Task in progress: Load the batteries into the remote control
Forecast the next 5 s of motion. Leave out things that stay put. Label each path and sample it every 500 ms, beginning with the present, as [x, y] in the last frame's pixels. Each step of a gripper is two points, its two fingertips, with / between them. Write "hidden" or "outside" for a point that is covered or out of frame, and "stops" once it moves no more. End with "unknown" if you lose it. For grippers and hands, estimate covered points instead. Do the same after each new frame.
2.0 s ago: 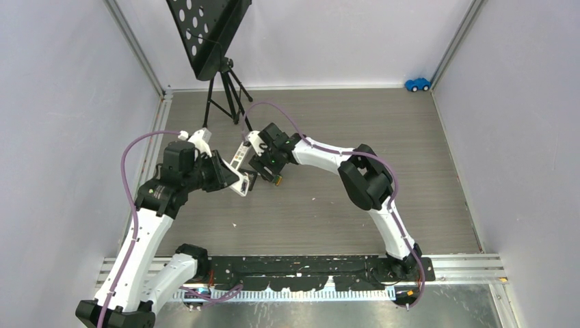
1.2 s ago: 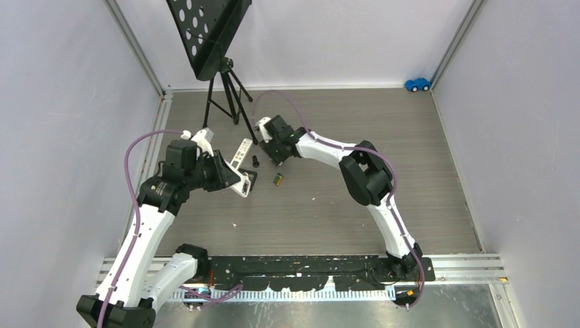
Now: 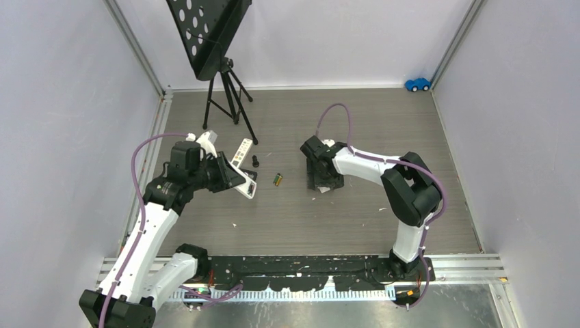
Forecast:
white remote control: [240, 181] [241, 182] [241, 182] [241, 182] [243, 182] [251, 180] [269, 177] [275, 176] stops
small white battery cover: [324, 188] hidden hidden [319, 186] [317, 186] [316, 187] [307, 185] [300, 183] [294, 181] stops
robot's left gripper: [240, 180]/[243, 179] [240, 181]/[244, 180] [240, 181]/[244, 180] [240, 181]/[244, 180] [241, 180]/[244, 179] [252, 181]/[255, 180] [273, 177]/[276, 175] [278, 175]/[280, 173] stops
robot's right gripper: [315, 188]/[334, 187] [314, 192]/[329, 190] [311, 192]/[331, 190] [312, 188]/[328, 186] [313, 187]/[323, 187] [314, 188]/[323, 188] [307, 188]/[316, 190] [295, 182]/[303, 185] [292, 182]/[300, 185] [288, 181]/[297, 185] [287, 183]/[296, 187]

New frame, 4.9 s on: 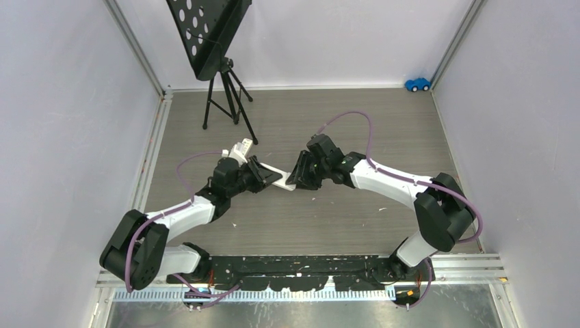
white remote control: [276, 178] [277, 177] [278, 174] [280, 172] [281, 171] [282, 170] [274, 172] [258, 183] [257, 189] [268, 196] [268, 201]
small white battery cover: [292, 180] [292, 180] [295, 177] [298, 175] [301, 172] [304, 174] [302, 174] [300, 172] [300, 171] [306, 174] [311, 178]
robot's left gripper: [279, 177]/[281, 175] [279, 177]/[280, 175] [281, 174]/[282, 171] [284, 171]/[284, 168] [284, 169]/[285, 167] [285, 169]/[285, 166] [278, 170]/[279, 167] [257, 184]/[259, 182] [258, 189]/[260, 187] [270, 198]/[272, 195] [263, 205]/[275, 192]
robot's right gripper: [287, 183]/[296, 187] [287, 183]/[296, 187] [289, 178]/[299, 183] [287, 175]/[300, 181] [286, 169]/[302, 178] [286, 169]/[301, 177] [291, 169]/[306, 175] [295, 171]/[316, 171] [290, 168]/[310, 163] [299, 173]/[315, 171] [306, 177]/[322, 178]

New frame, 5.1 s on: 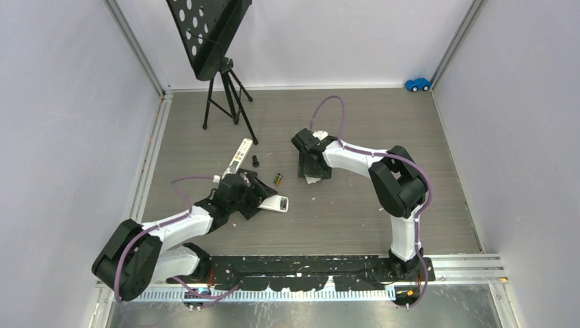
small white battery cover: [312, 178] [313, 178] [313, 178] [314, 178] [313, 178] [312, 179] [306, 182] [296, 181] [291, 176] stops
robot's left gripper: [262, 206]/[275, 192] [250, 216]/[268, 199] [238, 220]/[261, 208] [247, 206]/[270, 199] [254, 201]/[276, 195] [258, 195]/[279, 190] [270, 185]/[288, 178] [278, 185]/[291, 179] [285, 185]/[293, 182] [287, 181]/[293, 179] [290, 178]/[290, 177]
robot's right gripper: [306, 177]/[322, 178] [306, 177]/[325, 178] [306, 180]/[324, 176] [307, 180]/[322, 175] [306, 176]/[319, 170] [308, 175]/[320, 173] [300, 179]/[312, 184] [293, 170]/[300, 181] [288, 168]/[295, 179] stops

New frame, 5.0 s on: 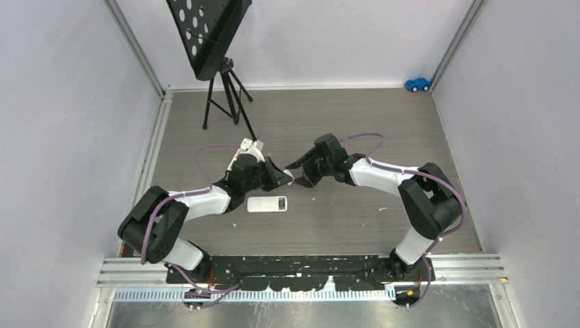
small white battery cover: [288, 176] [286, 171] [288, 175] [287, 179] [288, 179] [291, 178] [284, 188] [277, 198] stops
robot's left gripper: [289, 178]/[291, 177] [288, 174]/[289, 174] [291, 178]/[291, 178] [290, 182]/[290, 182] [288, 183]/[291, 183] [276, 177]/[283, 175] [248, 201]/[255, 196] [241, 210]/[250, 204] stops
robot's right gripper: [287, 169]/[293, 181] [289, 165]/[303, 177] [290, 171]/[297, 172] [290, 177]/[292, 177] [290, 177]/[290, 177] [291, 175]/[291, 175] [279, 196]/[279, 196] [276, 197]/[276, 197] stops

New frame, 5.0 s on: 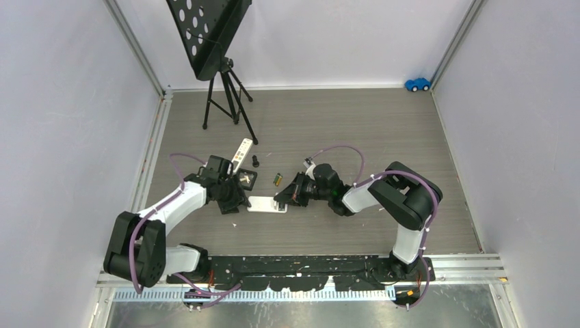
robot's right gripper: [275, 199]/[275, 199] [274, 198]/[274, 198] [276, 199]/[276, 199] [278, 200]/[280, 201] [286, 204]/[289, 207] [287, 205]/[289, 206] [286, 205]/[287, 205] stops

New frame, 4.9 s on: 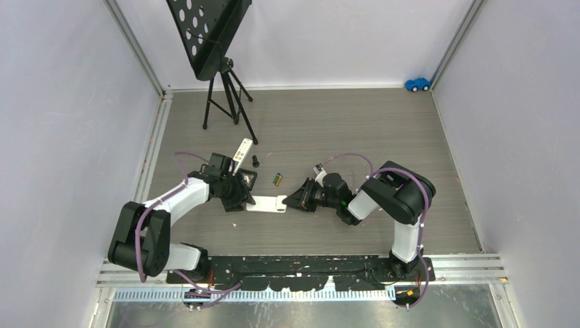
robot's left gripper: [243, 208]/[254, 202] [246, 206]/[253, 203] [246, 206]/[252, 203] [246, 206]/[252, 203] [246, 206]/[253, 203] [246, 206]/[253, 203] [247, 207]/[252, 204] [247, 207]/[252, 204] [240, 202]/[252, 196] [212, 195]/[236, 182] [194, 199]/[218, 183]
robot's right gripper: [283, 202]/[284, 203] [283, 202]/[284, 203] [283, 203]/[284, 204] [282, 202]/[284, 203] [283, 202]/[288, 205] [286, 204]/[288, 205] [285, 205]/[286, 205] [284, 205]/[285, 205] [281, 206]/[296, 204] [266, 197]/[283, 184] [262, 214]/[274, 196]

